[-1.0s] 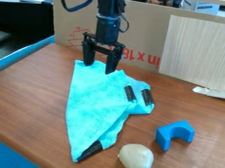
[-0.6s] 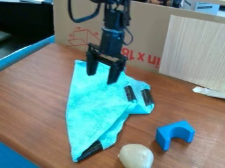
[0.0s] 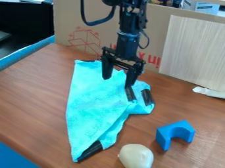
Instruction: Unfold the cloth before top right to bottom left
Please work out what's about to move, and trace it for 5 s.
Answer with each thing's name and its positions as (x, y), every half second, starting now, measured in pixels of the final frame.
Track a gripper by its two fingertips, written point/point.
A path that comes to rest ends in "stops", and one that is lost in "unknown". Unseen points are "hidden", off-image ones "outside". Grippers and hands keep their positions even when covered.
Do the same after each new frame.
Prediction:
black robot gripper: (106, 79)/(128, 87) (109, 82)/(132, 90) (110, 86)/(133, 93) (111, 89)/(132, 95) (113, 91)/(131, 97) (110, 91)/(131, 98) (114, 93)/(130, 99) (122, 94)/(128, 98) (116, 87)/(121, 89) (93, 79)/(99, 81) (68, 83)/(73, 85)

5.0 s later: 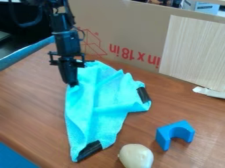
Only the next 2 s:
turquoise cloth with black tape: (100, 103) (93, 104) (84, 103) (80, 103) (75, 103)
black robot gripper: (68, 83)/(73, 85) (49, 81)/(55, 83) (31, 76)/(37, 78) (20, 75)/(28, 75) (9, 73)/(19, 73)

